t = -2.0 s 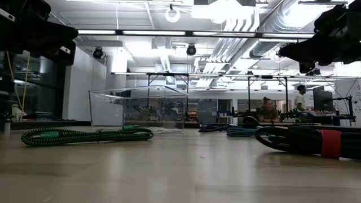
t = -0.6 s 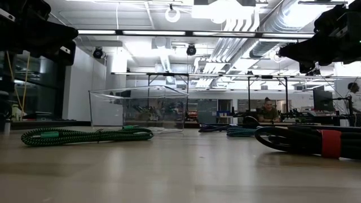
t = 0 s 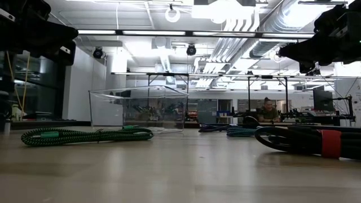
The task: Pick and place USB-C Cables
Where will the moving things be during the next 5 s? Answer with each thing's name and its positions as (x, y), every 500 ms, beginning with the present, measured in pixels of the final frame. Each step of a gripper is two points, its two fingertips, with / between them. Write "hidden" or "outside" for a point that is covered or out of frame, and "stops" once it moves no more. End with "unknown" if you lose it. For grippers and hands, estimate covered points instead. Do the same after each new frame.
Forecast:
robot's right gripper: (280, 54)/(280, 54) (280, 54)/(280, 54) (280, 54)/(280, 54) (280, 37)/(280, 37) outside/(272, 4) outside outside (246, 53)/(248, 58) (258, 106)/(256, 105) (268, 137)/(263, 132) (269, 140)/(264, 136)

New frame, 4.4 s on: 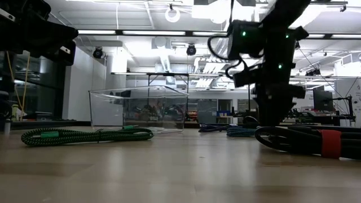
blue braided cable: (267, 131) (267, 131) (267, 131) (266, 131) (261, 120) (256, 109) (252, 98) (234, 47) (232, 39) stops
robot's right gripper: (268, 134)/(262, 129) (269, 140)/(264, 136) (269, 140)/(265, 137) (269, 140)/(267, 139) (269, 139)/(268, 139) (263, 122)/(263, 122) (245, 97)/(245, 98) (228, 37)/(228, 38) (228, 39)/(227, 40) stops

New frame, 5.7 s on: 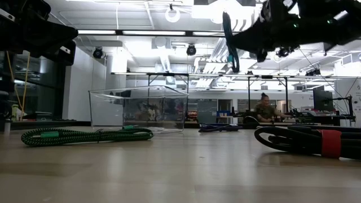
blue braided cable: (231, 43) (182, 21) (149, 59) (152, 91) (169, 107) (183, 116) (181, 115) (178, 111) (179, 110) (179, 110) (183, 124)
clear plastic bin: (139, 109) (139, 109) (139, 109) (139, 109) (160, 110) (180, 111) stops
robot's right gripper: (226, 41)/(226, 42) (178, 20)/(178, 21) (144, 58)/(144, 58) (148, 95)/(148, 95) (169, 112)/(169, 112) (187, 120)/(187, 120) (178, 117)/(178, 117) (172, 109)/(173, 110) (174, 109)/(175, 110) (175, 109)/(176, 109) (174, 112)/(179, 114)

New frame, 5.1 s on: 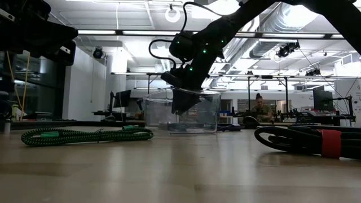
robot's left gripper: (74, 31)/(74, 31) (74, 31)/(74, 31) (74, 31)/(74, 31) (74, 31)/(74, 31) (74, 27)/(74, 27) (75, 22)/(74, 22) (75, 17)/(75, 17) (75, 13)/(75, 13) (76, 12)/(76, 12) (84, 15)/(83, 14) (109, 17)/(102, 4)
robot's right gripper: (174, 112)/(178, 113) (176, 95)/(180, 97) (214, 72)/(217, 74) (233, 33)/(233, 37) (236, 35)/(236, 38) (235, 31)/(236, 34) (236, 34)/(236, 38) stops

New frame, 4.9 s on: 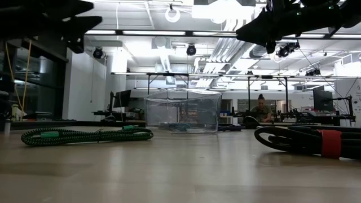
green braided cable: (87, 136) (87, 136) (87, 136) (87, 136) (87, 136) (87, 135) (97, 97) (112, 61) (129, 25) (135, 11) (135, 11)
robot's left gripper: (100, 17)/(93, 6) (130, 38)/(127, 24) (107, 81)/(109, 66) (104, 130)/(108, 125) (103, 145)/(107, 144) (98, 146)/(99, 146) (95, 133)/(95, 133) (137, 20)/(137, 20) (140, 8)/(140, 8) stops
robot's right gripper: (236, 33)/(236, 38) (236, 35)/(236, 39) (236, 35)/(236, 40) (236, 39)/(237, 43) stops

